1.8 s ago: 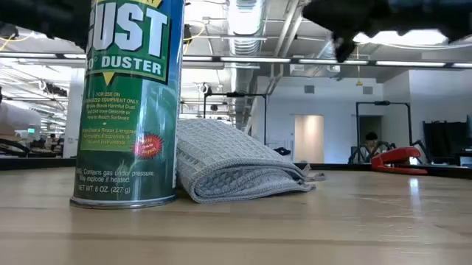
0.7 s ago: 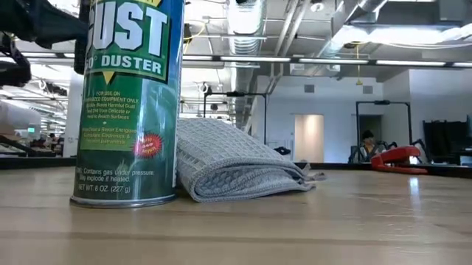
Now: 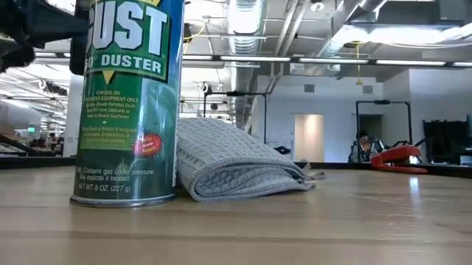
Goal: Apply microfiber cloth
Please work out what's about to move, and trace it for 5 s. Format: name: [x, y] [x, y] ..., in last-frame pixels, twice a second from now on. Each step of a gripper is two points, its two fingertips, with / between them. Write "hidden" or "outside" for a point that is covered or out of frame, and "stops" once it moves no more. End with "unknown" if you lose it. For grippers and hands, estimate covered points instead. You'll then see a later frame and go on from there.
green duster spray can: [130, 96] [130, 96] [130, 96] [129, 96] [128, 96] [128, 96] [128, 96] [128, 96] [127, 96] [123, 96] [118, 96]
black smartphone: [94, 34] [97, 33] [94, 17] [97, 19] [99, 20] [99, 21] [99, 21] [94, 35] [94, 38] hidden hidden
left gripper: [92, 28]/[101, 29] [93, 28]/[102, 29] [94, 7]/[102, 10] [98, 11]/[106, 14] [99, 14]/[107, 16] [99, 15]/[107, 17] [99, 15]/[107, 17] [93, 28]/[102, 30] [92, 32]/[101, 34] [96, 32]/[105, 34] [101, 33]/[108, 35]

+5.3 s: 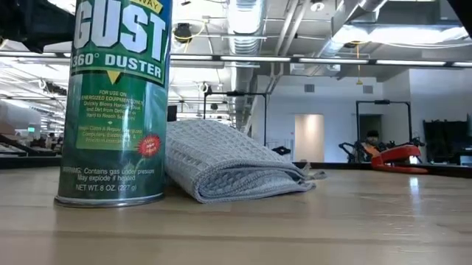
green duster spray can: [116, 96] [92, 96] [84, 96] [84, 96] [84, 96] [84, 96] [89, 96] [95, 96] [98, 96] stops
black smartphone: hidden hidden hidden [130, 45] [133, 48] [137, 50] [139, 53] [140, 55] stops
left gripper: [103, 33]/[111, 35] [110, 35]/[117, 37] [119, 39]/[125, 40] [127, 44]/[132, 44] [130, 46]/[135, 46] [133, 49]/[138, 49] [135, 51]/[139, 51] [136, 53]/[141, 53] stops

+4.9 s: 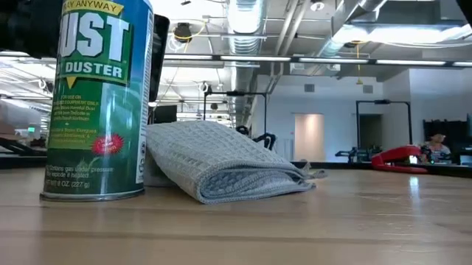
left gripper: [138, 54]/[142, 54] [138, 53]/[142, 53] [138, 50]/[142, 50] [139, 51]/[143, 51] [139, 52]/[144, 52] [134, 52]/[139, 52] [114, 53]/[121, 54] [100, 54]/[107, 56] stops

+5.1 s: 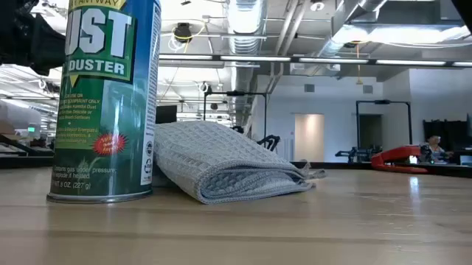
black smartphone: hidden hidden hidden hidden hidden hidden hidden [137, 64] [138, 68] [139, 72] [139, 75]
left gripper: [99, 57]/[105, 58] [99, 57]/[105, 58] [99, 57]/[105, 58] [99, 57]/[105, 58] [104, 58]/[110, 60] [112, 61]/[118, 62] [121, 63]/[127, 64] [134, 64]/[139, 64] [134, 68]/[140, 68] [135, 71]/[140, 71] [136, 73]/[141, 73]
right gripper: outside outside outside outside outside outside outside [259, 78]/[283, 75] [235, 117]/[243, 102] [221, 135]/[232, 130] [203, 150]/[214, 146]

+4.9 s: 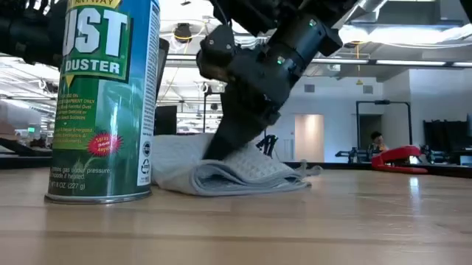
gray microfiber cloth: [220, 166] [200, 107] [173, 45] [163, 37] [164, 35] [166, 36] [168, 40] [165, 21] [168, 30] [172, 45] [175, 30]
black smartphone: [139, 75] [141, 63] [145, 42] [147, 31] [147, 29] [148, 26] [149, 24] [155, 21] [154, 24] [153, 29] [155, 30]
left gripper: [136, 74]/[141, 74] [137, 62]/[142, 62] [141, 40]/[145, 40] [144, 31]/[147, 31] [144, 28]/[147, 28] [144, 25]/[148, 25] [145, 23]/[149, 23] [150, 21]/[153, 21] [150, 24]/[153, 24] [149, 28]/[152, 28] [151, 30]/[153, 30]
right gripper: [204, 160]/[215, 156] [198, 91]/[207, 88] [179, 29]/[188, 28] [161, 23]/[170, 22] [160, 21]/[170, 20] [160, 22]/[170, 20] [160, 27]/[170, 26] [157, 6]/[167, 5] [161, 18]/[170, 17] [166, 35]/[176, 33] [169, 17]/[178, 15]

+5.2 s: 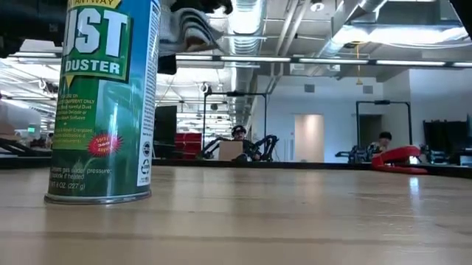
gray microfiber cloth: [176, 24] [247, 71] [318, 118] [375, 159] [365, 162] [355, 160] [354, 160] [354, 160] [353, 159] [350, 156] [348, 153]
black smartphone: [156, 31] [160, 39] [164, 47] [167, 55] [164, 74] [162, 104] [167, 132] [172, 147] [178, 157] [181, 167] [184, 175]
left gripper: [151, 30]/[154, 30] [155, 38]/[158, 38] [159, 46]/[161, 45] [161, 54]/[163, 52] [157, 73]/[160, 71] [153, 101]/[157, 97] [157, 126]/[161, 122] [164, 140]/[170, 132] [167, 146]/[175, 133] [156, 149]/[173, 137] [147, 151]/[171, 140]
right gripper: [170, 10]/[179, 8] [238, 56]/[247, 55] [305, 103]/[314, 102] [360, 147]/[369, 145] [352, 153]/[361, 151] [342, 148]/[352, 146] [341, 146]/[350, 145] [341, 146]/[350, 145] [340, 145]/[350, 143] [339, 136]/[349, 135] [338, 130]/[347, 129]

